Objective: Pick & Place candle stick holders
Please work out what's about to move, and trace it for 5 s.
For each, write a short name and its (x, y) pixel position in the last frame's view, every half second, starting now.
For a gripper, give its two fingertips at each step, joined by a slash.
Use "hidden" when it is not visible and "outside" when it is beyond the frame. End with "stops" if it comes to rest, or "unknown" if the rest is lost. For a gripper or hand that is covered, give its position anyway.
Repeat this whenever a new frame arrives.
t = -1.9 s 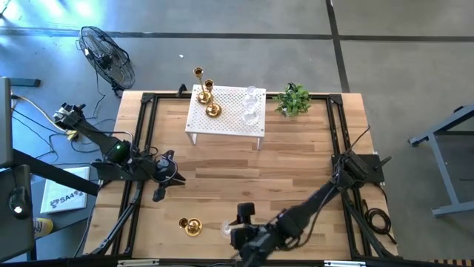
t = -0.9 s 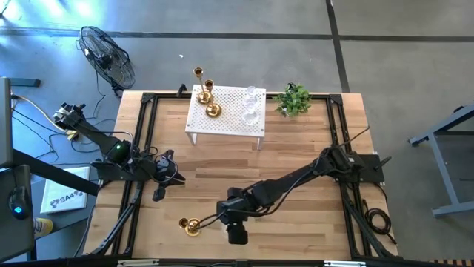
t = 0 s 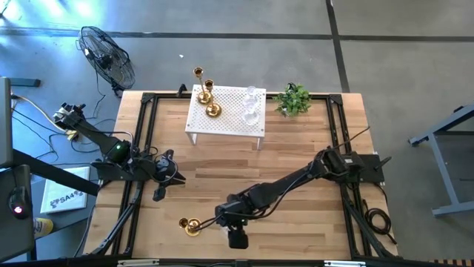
clear glass candle holder: (227, 229) (227, 229) (227, 229) hidden (224, 217) (224, 216) (224, 213) (225, 211) (226, 208) (221, 180) (218, 143)
robot's right gripper: (230, 238)/(229, 224) (229, 241)/(228, 228) (226, 239)/(225, 226) (224, 234)/(224, 221) (223, 227)/(224, 214) (223, 222)/(224, 212) (223, 220)/(223, 212) (223, 217)/(224, 210) (226, 209)/(226, 201) (223, 183)/(224, 174) (218, 145)/(221, 138)

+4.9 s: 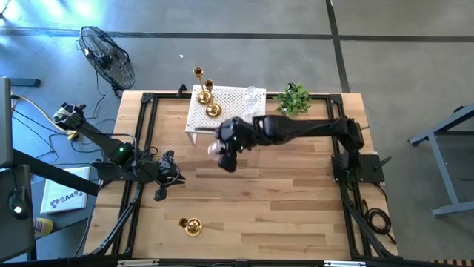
clear glass candle holder: (216, 150) (227, 116) hidden hidden hidden hidden hidden hidden hidden hidden hidden
robot's right gripper: (217, 152)/(220, 145) (224, 123)/(229, 117) (230, 108)/(235, 102) (232, 105)/(237, 100) (229, 111)/(234, 106) stops

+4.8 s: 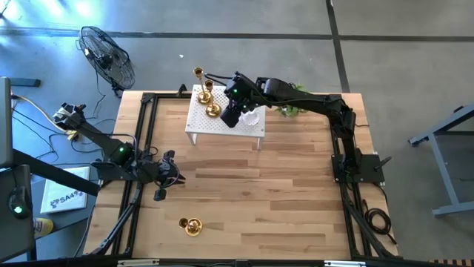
robot's left gripper: (186, 179)/(185, 182) (186, 179)/(185, 182) (186, 179)/(185, 182) (186, 179)/(185, 182) (186, 179)/(185, 182) (185, 179)/(185, 182) (185, 179)/(185, 182) (185, 179)/(185, 182) (181, 185)/(180, 188) (170, 200)/(169, 203) (170, 207)/(168, 210)
robot's right gripper: (227, 112)/(232, 106) (226, 115)/(231, 109) (225, 116)/(230, 110) (226, 114)/(231, 108) (226, 114)/(231, 108) (225, 115)/(230, 108) (225, 114)/(233, 102) (221, 109)/(229, 97) (217, 148)/(220, 131) (232, 218)/(231, 197) (240, 231)/(239, 211)

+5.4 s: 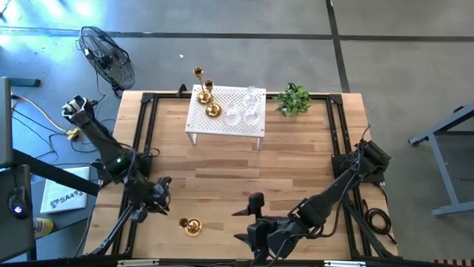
robot's left gripper: (169, 212)/(167, 215) (169, 223)/(167, 226) (171, 223)/(170, 226) (179, 218)/(178, 221) (180, 225)/(179, 228) (183, 226)/(182, 229) (186, 222)/(185, 226) (189, 223)/(188, 227) (192, 224)/(191, 228) (196, 222)/(195, 225) (197, 218)/(197, 221)
robot's right gripper: (235, 235)/(233, 215) (232, 227)/(232, 208) stops

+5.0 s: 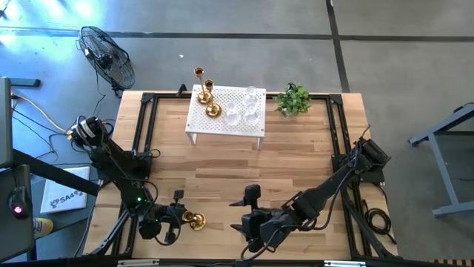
gold candlestick holder: (195, 220) (198, 213) (202, 200) (191, 174) (176, 148) (166, 129) (171, 120) (186, 113) (193, 111) stops
robot's left gripper: (197, 218)/(197, 221) (199, 214)/(199, 214) (204, 200)/(204, 201) (198, 176)/(198, 177) (175, 141)/(176, 141) (165, 126)/(165, 127) (174, 126)/(174, 126) (193, 112)/(193, 112) (197, 109)/(197, 109) stops
robot's right gripper: (231, 224)/(230, 206) (231, 224)/(230, 206) (231, 223)/(230, 205) (233, 221)/(232, 203) (234, 219)/(234, 201) (231, 211)/(231, 193) (230, 212)/(231, 194) (230, 214)/(230, 196) (232, 217)/(232, 199) stops

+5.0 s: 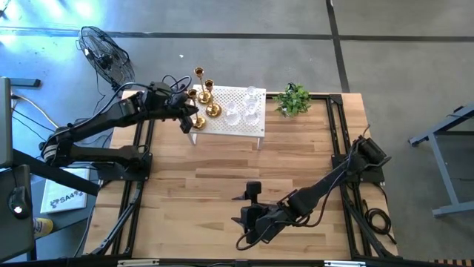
robot's left gripper: (197, 108)/(198, 108) (198, 108)/(198, 108) (198, 108)/(198, 109) (199, 109)/(199, 109) (200, 111)/(201, 112) (200, 113)/(201, 115) (199, 112)/(200, 114) (200, 112)/(201, 114) (195, 110)/(199, 116) (180, 119)/(184, 125) (173, 123)/(174, 131)
robot's right gripper: (232, 217)/(232, 200) (232, 218)/(232, 200) (232, 218)/(232, 200) (231, 219)/(231, 201) (231, 221)/(231, 203) (231, 221)/(231, 203) (231, 221)/(231, 203) (231, 221)/(231, 203) (232, 224)/(231, 206) (232, 227)/(230, 209) (231, 214)/(232, 197)

